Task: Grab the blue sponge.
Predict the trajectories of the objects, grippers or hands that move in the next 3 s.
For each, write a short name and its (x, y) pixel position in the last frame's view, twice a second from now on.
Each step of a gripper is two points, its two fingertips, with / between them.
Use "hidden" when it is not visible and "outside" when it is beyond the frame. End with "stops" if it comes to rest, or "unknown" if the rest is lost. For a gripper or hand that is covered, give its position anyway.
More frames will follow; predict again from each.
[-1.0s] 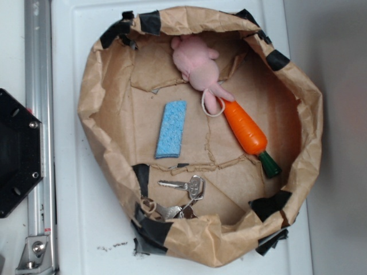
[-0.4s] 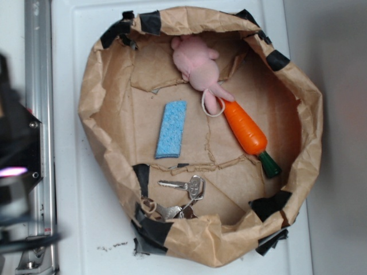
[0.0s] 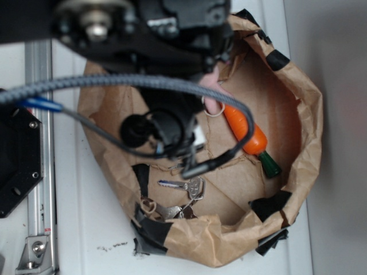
blue sponge: hidden (171, 129) (171, 129) hidden hidden (206, 126) (228, 107)
black robot gripper: (183, 144)/(156, 72) (197, 146)/(167, 87) (185, 154)/(158, 101) (186, 157)/(162, 109) (179, 149)/(167, 118) (173, 137)/(174, 115) (180, 119)/(181, 95)

